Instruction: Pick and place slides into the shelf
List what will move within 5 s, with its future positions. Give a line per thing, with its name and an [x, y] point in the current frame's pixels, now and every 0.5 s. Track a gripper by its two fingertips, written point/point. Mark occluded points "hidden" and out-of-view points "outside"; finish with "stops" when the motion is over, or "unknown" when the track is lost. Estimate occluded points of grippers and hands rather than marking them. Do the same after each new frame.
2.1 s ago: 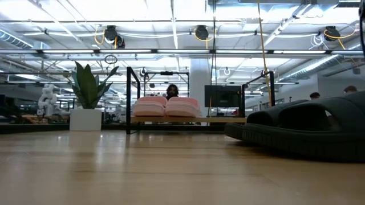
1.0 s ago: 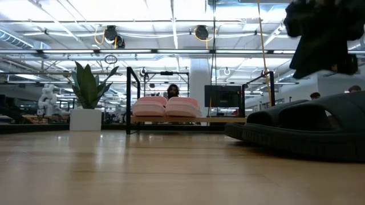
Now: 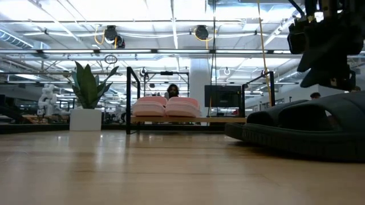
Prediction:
black slide sandal: [295, 125] [295, 125] [294, 126] [290, 119] [277, 82] [268, 33] [240, 52] [230, 72] [241, 87] [244, 97] [243, 103]
robot's right gripper: [300, 71]/[303, 84] [287, 94]/[292, 105] [277, 107]/[281, 117] [269, 115]/[270, 115] [256, 66]/[257, 66] [259, 14]/[259, 14] [230, 32]/[230, 32] [224, 57]/[224, 57] [233, 78]/[233, 78] [234, 93]/[234, 93] [234, 97]/[234, 97]

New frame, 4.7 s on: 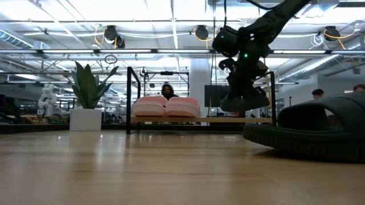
black slide sandal: [244, 101] [242, 104] [240, 106] [238, 106] [240, 102] [242, 103] [242, 105] [243, 106] [244, 106] [241, 106] [238, 106]
robot's right gripper: [235, 96]/[235, 96] [233, 97]/[233, 97] [232, 98]/[232, 98] [229, 105]/[229, 105] [228, 93]/[228, 93] [231, 95]/[231, 95] [232, 98]/[232, 98] [232, 102]/[232, 102] [232, 104]/[232, 104] [225, 101]/[227, 103] [225, 101]/[226, 102]

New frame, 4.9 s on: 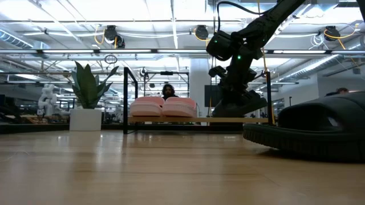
black slide sandal: [238, 106] [237, 106] [236, 106] [234, 106] [228, 106] [228, 106] [228, 107] [228, 108] [228, 108] [230, 109] [232, 109]
robot's right gripper: [225, 101]/[227, 102] [223, 100]/[225, 102] [220, 98]/[225, 103] [217, 98]/[223, 103] [220, 97]/[226, 102] [219, 97]/[225, 102] [218, 95]/[223, 100] [223, 97]/[229, 101] [228, 97]/[233, 101] [230, 97]/[235, 101] [233, 97]/[235, 98]

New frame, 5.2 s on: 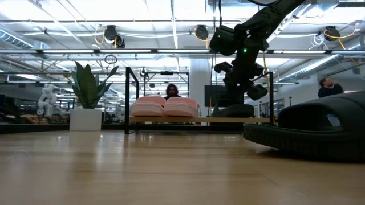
robot's left gripper: outside outside outside outside outside outside outside [202, 14]/[217, 1] [222, 72]/[236, 64] [215, 76]/[228, 72] [220, 79]/[231, 78]
robot's right gripper: [232, 97]/[235, 99] [234, 100]/[235, 100] [234, 100]/[235, 100] [234, 97]/[234, 97] [227, 92]/[228, 93] [197, 59]/[198, 60] outside outside outside outside outside

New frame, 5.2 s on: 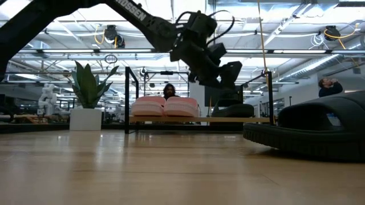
robot's left gripper: [223, 86]/[235, 86] [219, 85]/[232, 85] [226, 91]/[240, 87] [231, 88]/[247, 83] [238, 53]/[254, 44] [162, 48]/[175, 47] [149, 49]/[160, 50] [144, 49]/[157, 50] [144, 47]/[158, 46] stops
robot's right gripper: outside outside outside outside outside outside outside outside [341, 96]/[339, 97] [338, 95]/[334, 98] [327, 103]/[311, 109]

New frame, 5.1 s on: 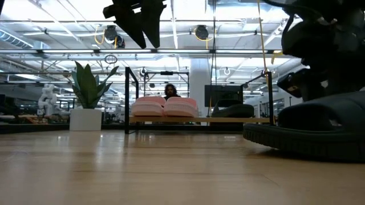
robot's left gripper: [144, 47]/[157, 47] [144, 47]/[157, 47] [144, 48]/[157, 48] [145, 49]/[158, 49] [145, 49]/[158, 49] [145, 49]/[158, 49] [145, 49]/[159, 48] [147, 49]/[161, 47] [148, 48]/[162, 47] [153, 47]/[167, 45] [156, 47]/[171, 43]
robot's right gripper: [329, 109]/[311, 114] [336, 126]/[315, 129] [348, 116]/[324, 123] [321, 99]/[300, 107] [323, 113]/[302, 119] [312, 105]/[292, 112] [314, 111]/[292, 117] [301, 101]/[280, 108] [304, 97]/[281, 106] [310, 88]/[286, 99] [321, 87]/[300, 103]

